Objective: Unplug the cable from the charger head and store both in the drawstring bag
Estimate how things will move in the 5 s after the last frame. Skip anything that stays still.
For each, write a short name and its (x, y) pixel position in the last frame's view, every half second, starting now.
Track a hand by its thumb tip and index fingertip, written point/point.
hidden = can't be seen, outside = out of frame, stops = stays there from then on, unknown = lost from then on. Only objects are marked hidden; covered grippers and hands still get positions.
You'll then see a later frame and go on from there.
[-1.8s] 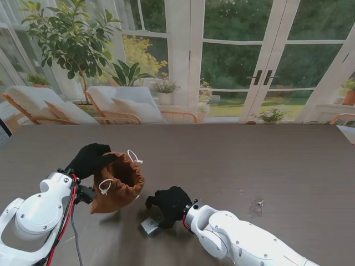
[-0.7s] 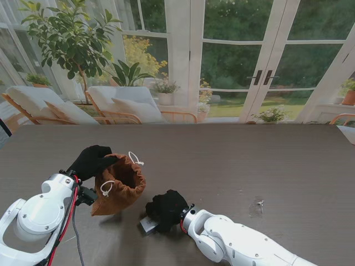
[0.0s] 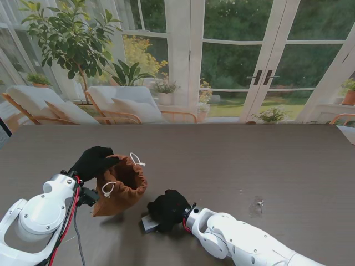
brown drawstring bag: (119, 186) (120, 186) (123, 187) (127, 187) (132, 186) (135, 186) (140, 187) (143, 185) (146, 185) (146, 185) (152, 185)
white charger head: (151, 222) (156, 215) (163, 193) (164, 176) (157, 171) (154, 169) (155, 169) (155, 168) (155, 168) hidden hidden
left hand: (119, 160)/(113, 156) (120, 160)/(114, 156) (124, 161)/(119, 157) (130, 162)/(125, 158) (136, 161)/(132, 157) (141, 161)/(136, 157) (146, 159)/(141, 155) (149, 158)/(144, 154) (152, 157)/(147, 154) stops
right hand: (158, 228)/(149, 213) (162, 221)/(157, 206) (168, 201)/(165, 185) (169, 185)/(166, 167) (163, 180)/(159, 162) (159, 177)/(156, 159) (152, 179)/(154, 158) (152, 178)/(153, 157) (155, 177)/(153, 155) (156, 178)/(153, 149) (164, 168)/(164, 148)

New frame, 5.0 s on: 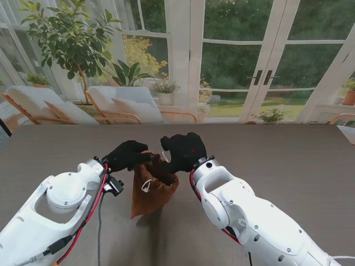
right hand: (164, 168)/(164, 148) (169, 163)/(172, 152) (168, 166)/(171, 154) (166, 170)/(168, 155) (160, 175)/(162, 157) (160, 171)/(160, 163) (162, 169)/(162, 164) (164, 168)/(166, 161) (165, 163)/(169, 157) (167, 157)/(171, 151) (171, 149)/(177, 144)

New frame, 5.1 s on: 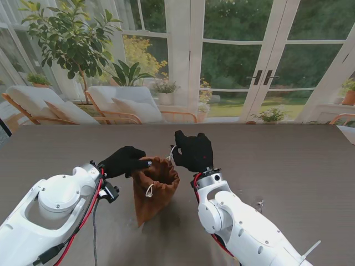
brown drawstring bag: (154, 188) (157, 182) (158, 178) (159, 177) (159, 178) (160, 177) (162, 178) stops
left hand: (151, 163)/(145, 157) (149, 159)/(145, 152) (145, 156)/(148, 147) (141, 163)/(141, 162) (137, 180)/(131, 172) (142, 192)/(139, 181) (146, 191)/(141, 182) (147, 191)/(144, 185) (148, 183)/(146, 180) (140, 174)/(137, 171) (143, 176)/(140, 173)
right hand: (172, 148)/(178, 143) (171, 143)/(178, 139) (170, 139)/(177, 136) (170, 137)/(176, 135) (169, 138)/(175, 135) (169, 138)/(175, 135) (169, 137)/(175, 135) (169, 138)/(175, 135) (169, 139)/(176, 136) (171, 139)/(177, 137) (172, 140)/(179, 138)

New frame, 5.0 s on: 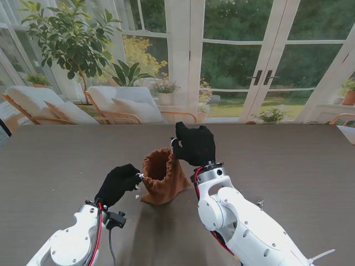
brown drawstring bag: (164, 177) (163, 178) (164, 180) (163, 180) (157, 187) (156, 188) (153, 189) (158, 187) (160, 186) (161, 186) (164, 184)
left hand: (143, 176)/(140, 173) (141, 179)/(138, 176) (142, 182)/(140, 179) (138, 179)/(137, 176) (134, 175)/(134, 172) (134, 173)/(134, 170) (131, 172)/(131, 168) (129, 171)/(129, 167) (125, 169)/(126, 165) (121, 167)/(122, 164) (118, 168)/(118, 165)
right hand: (172, 140)/(179, 138) (173, 140)/(179, 138) (174, 140)/(180, 138) (174, 140)/(179, 136) (176, 139)/(177, 129) (177, 142)/(175, 129) (181, 144)/(177, 131) (186, 144)/(181, 132) (189, 145)/(185, 132) (192, 144)/(188, 132) (197, 144)/(193, 131)

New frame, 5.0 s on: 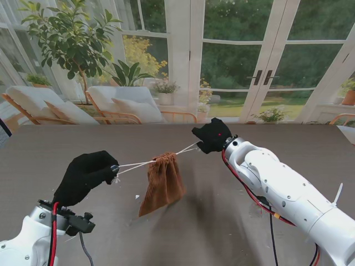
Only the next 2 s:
brown drawstring bag: (164, 184) (164, 185) (163, 189) (164, 201) (174, 204)
left hand: (118, 168)/(118, 165) (117, 168)/(118, 165) (125, 164)/(125, 161) (129, 177)/(128, 171) (128, 185)/(130, 174)
right hand: (197, 144)/(193, 131) (199, 144)/(196, 130) (201, 145)/(197, 131) (200, 149)/(197, 138) (199, 164)/(195, 146)

